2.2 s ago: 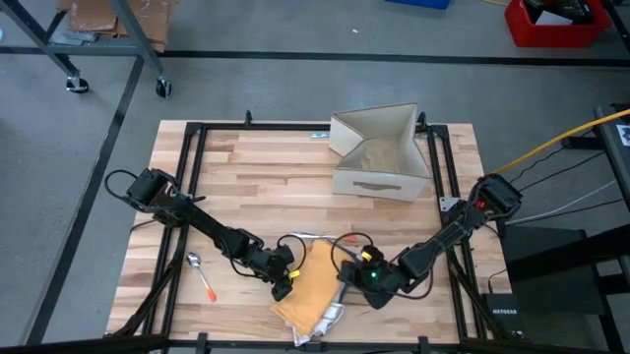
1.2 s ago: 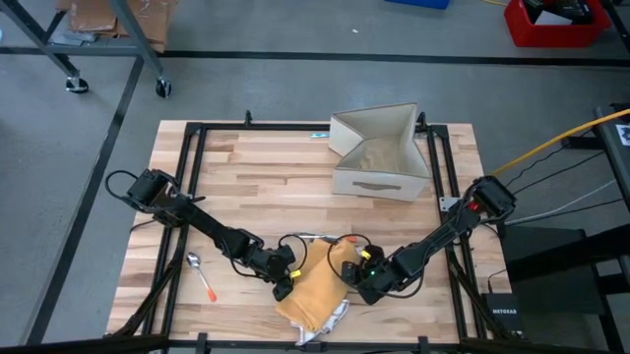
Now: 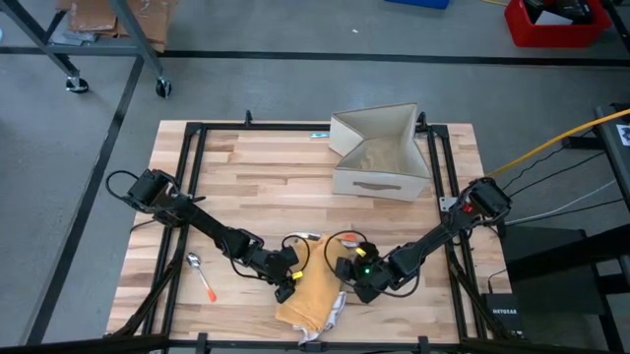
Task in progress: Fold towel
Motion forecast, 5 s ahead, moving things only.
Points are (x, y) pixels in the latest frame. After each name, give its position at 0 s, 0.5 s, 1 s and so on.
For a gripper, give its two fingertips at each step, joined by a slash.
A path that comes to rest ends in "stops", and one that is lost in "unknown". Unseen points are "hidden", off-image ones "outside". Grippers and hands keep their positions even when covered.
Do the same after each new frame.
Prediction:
orange towel: (313, 283) (311, 281) (313, 280) (319, 279) (326, 276) (333, 266) (342, 239) (352, 202) (357, 162) (359, 139) (363, 131)
white towel: (323, 296) (322, 294) (324, 292) (330, 290) (337, 286) (344, 273) (353, 245) (363, 209) (368, 173) (369, 151) (372, 143)
dark gray towel: (326, 281) (322, 279) (320, 277) (324, 276) (327, 273) hidden hidden (348, 195) (354, 156) (358, 133) (362, 128)
robot's left gripper: (295, 283)/(299, 292) (292, 284)/(297, 293) (293, 279)/(298, 287) (307, 282)/(311, 287) (323, 277)/(323, 278) (331, 271)/(331, 272) (340, 241)/(340, 242) (355, 207)/(355, 208) (359, 163)/(360, 163) (356, 137)/(357, 137) (363, 131)/(364, 132)
robot's right gripper: (337, 270)/(345, 273) (328, 263)/(336, 265) (327, 265)/(335, 267) (327, 263)/(328, 263) (319, 259)/(320, 259) (320, 252)/(321, 252) (330, 225)/(331, 225) (343, 190)/(344, 190) (355, 150)/(356, 150) (355, 125)/(356, 125) (364, 118)/(364, 118)

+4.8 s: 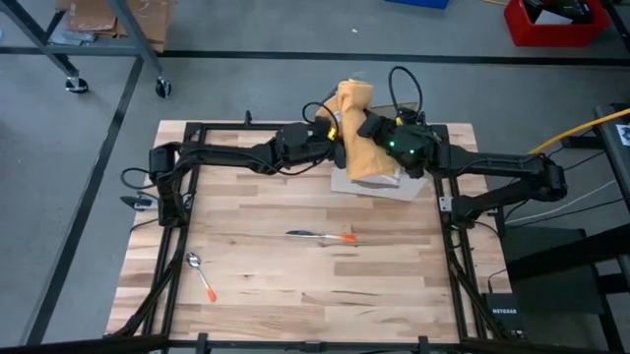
orange towel: (360, 132) (366, 131) (372, 130) (372, 134) (371, 138) (364, 138) (363, 142) (364, 149) (363, 151) (366, 154) (368, 155)
white towel: (370, 144) (376, 143) (382, 143) (382, 145) (381, 148) (375, 149) (376, 152) (380, 159) (381, 160) stops
dark gray towel: (359, 128) (365, 128) (372, 128) (373, 132) (374, 135) (375, 135) (375, 138) (378, 143) (378, 145) stops
robot's left gripper: (360, 130)/(360, 131) (365, 132)/(366, 132) (370, 131)/(370, 132) (365, 139)/(367, 140) (360, 139)/(363, 141) (350, 144)/(355, 149) (345, 133)/(350, 140) (338, 134)/(343, 142) (336, 130)/(341, 137) (322, 128)/(328, 136) (310, 162)/(314, 170)
robot's right gripper: (359, 118)/(359, 118) (370, 119)/(371, 119) (381, 119)/(382, 119) (382, 128)/(382, 128) (386, 132)/(387, 133) (376, 134)/(376, 134) (378, 139)/(379, 139) (380, 140)/(381, 140) (373, 143)/(379, 142) (363, 127)/(370, 125) (365, 139)/(371, 138)

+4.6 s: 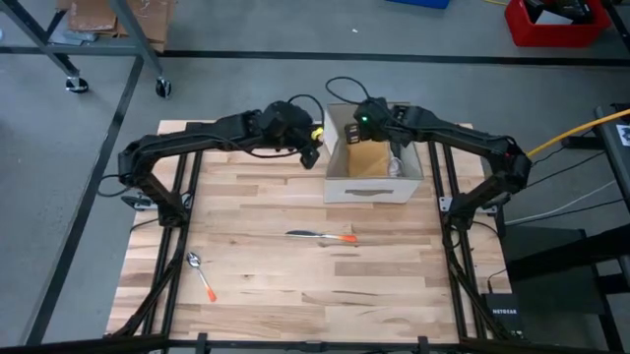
robot's left gripper: (318, 132)/(324, 139) (307, 170)/(311, 178) (307, 181)/(310, 191) (319, 174)/(322, 183) (303, 161)/(305, 172) (230, 163)/(229, 175) (239, 191)/(237, 202) (259, 207)/(257, 217) (259, 212)/(258, 221) (258, 214)/(257, 223) (253, 217)/(253, 226)
robot's right gripper: (362, 128)/(369, 127) (368, 143)/(374, 142) (367, 155)/(373, 153) (362, 117)/(368, 115) (361, 91)/(366, 88) (419, 114)/(423, 108) (395, 172)/(399, 167) (377, 204)/(380, 199) (377, 211)/(380, 206) (383, 218)/(386, 213) (386, 227)/(388, 221)

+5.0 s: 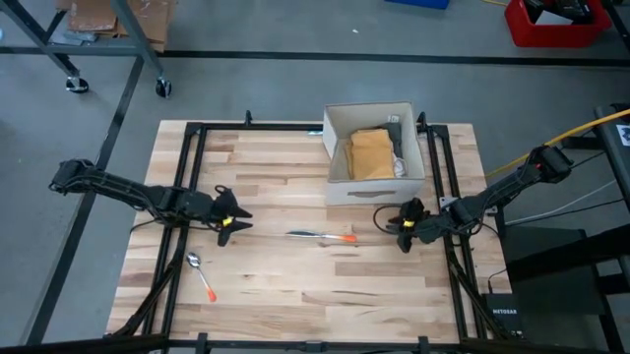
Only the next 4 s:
robot's left gripper: (253, 217)/(253, 226) (244, 218)/(245, 226) (241, 215)/(241, 223) stops
robot's right gripper: (386, 227)/(388, 221) (385, 228)/(387, 223) (386, 224)/(387, 220) (386, 210)/(387, 206) (389, 196)/(390, 193) stops

